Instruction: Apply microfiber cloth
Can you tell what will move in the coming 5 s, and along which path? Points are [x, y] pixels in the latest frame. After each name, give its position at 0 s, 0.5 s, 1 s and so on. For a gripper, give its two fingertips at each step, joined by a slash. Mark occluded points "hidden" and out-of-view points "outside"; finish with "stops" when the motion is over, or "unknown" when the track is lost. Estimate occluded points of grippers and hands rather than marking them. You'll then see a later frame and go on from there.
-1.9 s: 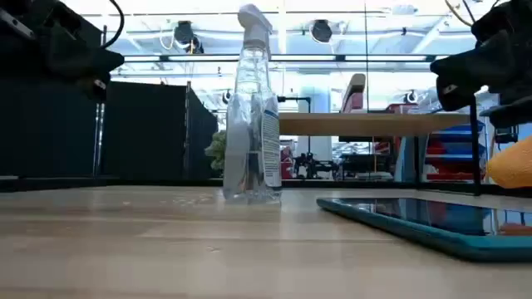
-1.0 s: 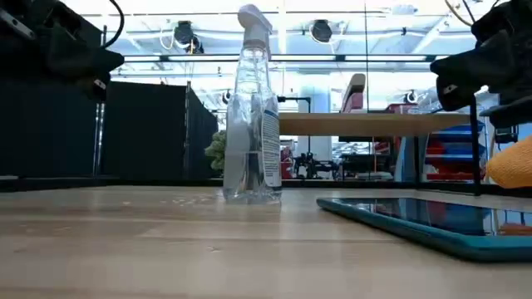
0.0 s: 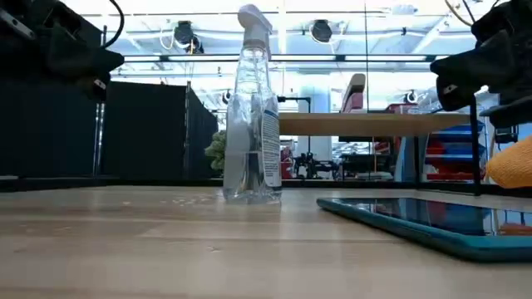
clear glass cleaner spray bottle: [253, 115] [253, 115] [253, 115] [253, 115] [253, 115] [253, 115] [253, 115] [274, 115] [285, 115] stops
tablet with teal case: [445, 221] [445, 221] [445, 221] [445, 221] [445, 221] [445, 221] [445, 221] [445, 221] [445, 221] [446, 221] [456, 219]
orange microfiber cloth: [517, 164] [517, 164] [517, 164] [517, 164] [517, 164] [517, 164] [517, 164] [522, 179] [525, 189] [527, 192] [528, 193]
left gripper: [123, 59]/[110, 78] [123, 59]/[110, 78] [125, 59]/[110, 79] [127, 55]/[109, 81] [133, 36]/[112, 68] [149, 31]/[124, 66] [198, 89]/[170, 104] [282, 158]/[239, 162] [354, 177]/[287, 180] [354, 216]/[318, 204] [366, 221]/[349, 213]
right gripper: [431, 66]/[437, 83] [430, 65]/[437, 81] [427, 59]/[437, 80] [415, 56]/[434, 84] [403, 47]/[420, 65] [402, 59]/[418, 66] [440, 154]/[461, 146] [449, 182]/[470, 197] [447, 183]/[471, 206] [452, 183]/[475, 207] [454, 182]/[478, 203]

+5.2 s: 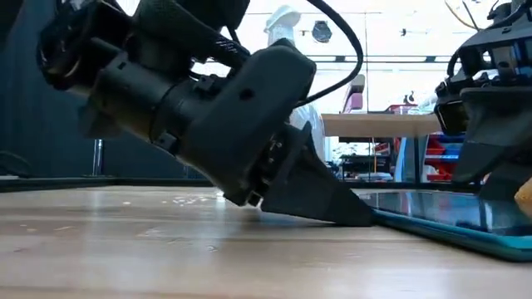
clear glass cleaner spray bottle: [286, 115] [286, 115] [286, 115] [286, 115] [278, 112] [281, 111] [284, 110] [288, 107] [292, 104] stops
tablet with teal case: [461, 218] [461, 187] [457, 116] [384, 135] [396, 139] [396, 142] [396, 146] [423, 145] [442, 131] [424, 75] [399, 58]
orange microfiber cloth: [528, 193] hidden hidden [526, 174] [526, 174] [526, 174] [526, 174] hidden hidden [526, 174] [526, 174]
left gripper: [374, 219]/[361, 214] [384, 218]/[370, 213] [257, 57]/[231, 56] [246, 118]/[239, 115] [256, 125]/[249, 122] [246, 129]/[240, 125] [235, 132]/[230, 129] [246, 145]/[241, 142] [251, 130]/[242, 126] [240, 20]/[213, 20] [261, 8]/[235, 11]
right gripper: [454, 182]/[480, 201] [423, 160]/[432, 170] [445, 96]/[459, 103] [386, 112]/[394, 115] [373, 126]/[387, 126] [375, 130]/[388, 130] [377, 135]/[389, 133] [409, 131]/[422, 131] [430, 116]/[445, 117] [410, 62]/[424, 65] [387, 48]/[401, 51]

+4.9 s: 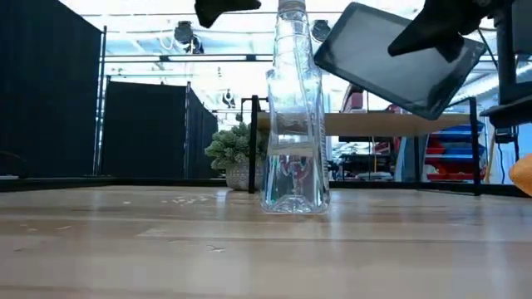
clear glass cleaner spray bottle: [294, 105] [294, 105] [300, 103] [305, 105] [311, 105] [314, 105] [310, 106] [304, 107] [302, 107] [284, 109] [269, 109]
tablet with teal case: [400, 61] [394, 47] [389, 49] [383, 44] [390, 36] [403, 39] [402, 36] [396, 32] [370, 33] [368, 58] [383, 99]
left gripper: [260, 5]/[233, 8] [264, 22]/[245, 23] [300, 3]/[290, 35] [318, 2]/[301, 30] [316, 6]/[303, 32] [318, 4]/[305, 31] [320, 3]/[303, 30] [322, 2]/[301, 28] [317, 6]/[295, 32] [284, 31]/[267, 52] [227, 49]/[221, 73]
right gripper: [389, 51]/[402, 54] [381, 37]/[394, 40] [373, 42]/[386, 45] [365, 36]/[379, 40] [377, 28]/[390, 32] [395, 25]/[407, 29] [395, 22]/[406, 26] [389, 20]/[400, 24] [374, 22]/[383, 25] [380, 45]/[389, 46] [388, 86]/[398, 87]

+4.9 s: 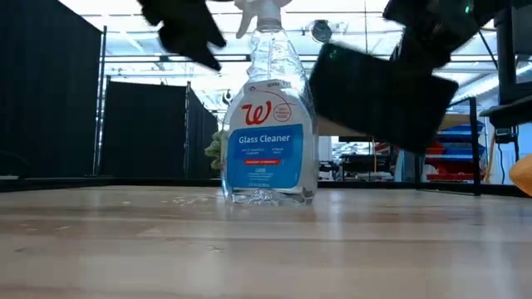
clear glass cleaner spray bottle: [269, 109] [266, 108] [263, 108] [255, 107] [243, 106] [229, 106] [226, 106] [226, 106] [227, 106] [226, 105] [220, 104]
tablet with teal case: [382, 96] [390, 111] [398, 125] [401, 123] [399, 118] [393, 130] [392, 101] [383, 61] [366, 30] [348, 34] [340, 39]
left gripper: [225, 44]/[220, 69] [232, 69]/[224, 87] [238, 95]/[229, 105] [253, 79]/[236, 90] [260, 40]/[247, 57] [251, 8]/[261, 29] [241, 1]/[241, 19] [242, 4]/[233, 22] [243, 1]/[236, 14] [241, 0]/[238, 12] [238, 0]/[251, 14]
right gripper: [387, 83]/[396, 85] [393, 96]/[402, 96] [398, 108]/[407, 107] [396, 108]/[406, 106] [395, 104]/[401, 101] [401, 103]/[399, 100] [395, 80]/[398, 77] [376, 54]/[389, 55] [359, 18]/[372, 22] [342, 23]/[354, 26] [334, 29]/[347, 32]

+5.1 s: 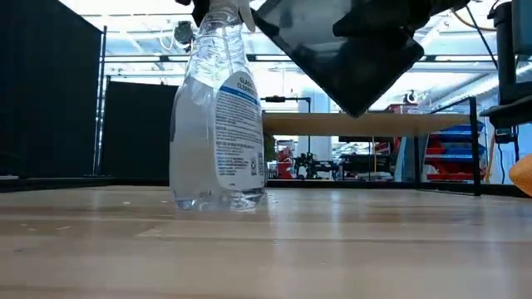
clear glass cleaner spray bottle: [219, 104] [216, 103] [213, 103] [218, 104] [218, 104] [218, 104] [223, 103] [233, 100] [244, 97] [255, 94] [257, 93]
tablet with teal case: [338, 39] [334, 35] [335, 33] [346, 32] [359, 47] [373, 85] [376, 105] [380, 99] [391, 83] [401, 68] [402, 65]
left gripper: [238, 0]/[254, 14] [234, 0]/[258, 16] [231, 0]/[260, 8] [230, 0]/[250, 7] [215, 6]/[213, 11] [190, 39]/[188, 58] [191, 53]/[193, 83] [201, 43]/[201, 69] [207, 23]/[197, 38] [213, 4]/[192, 6] [224, 0]/[201, 0]
right gripper: [333, 30]/[346, 33] [329, 28]/[340, 32] [329, 27]/[341, 31] [339, 23]/[349, 27] [353, 42]/[362, 43] [383, 70]/[387, 67] [400, 85]/[396, 79] [401, 81]/[399, 76] [399, 70]/[403, 68] [398, 59]/[408, 60] [396, 57]/[407, 58]

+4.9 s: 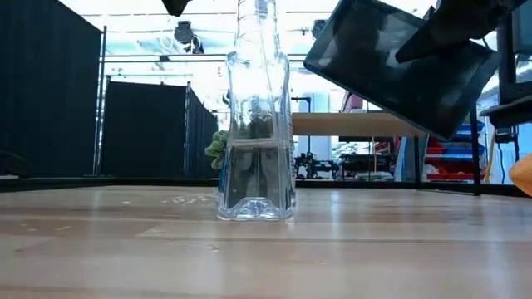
clear glass cleaner spray bottle: [257, 93] [257, 93] [257, 93] [264, 94] [272, 94] [277, 94] [279, 93] [280, 93] [283, 95] [238, 83] [208, 75]
tablet with teal case: [402, 65] [402, 64] [400, 63] [393, 54] [387, 45] [374, 35] [345, 32] [322, 36] [322, 37] [338, 25] [365, 18]
left gripper: [218, 0]/[194, 0] [249, 0]/[231, 0] [268, 0]/[249, 12] [277, 0]/[257, 16] [286, 0]/[265, 19] [292, 0]/[271, 19] [293, 0]/[273, 17] [292, 0]/[274, 16] [291, 0]/[273, 17] [266, 0]/[241, 0] outside
right gripper: [396, 57]/[407, 58] [396, 56]/[407, 57] [394, 56]/[406, 56] [387, 45]/[399, 47] [380, 34]/[392, 37] [367, 23]/[378, 27] [338, 22]/[347, 26] [312, 29]/[321, 33] [313, 29]/[322, 33] [334, 25]/[345, 27] [364, 18]/[376, 22]

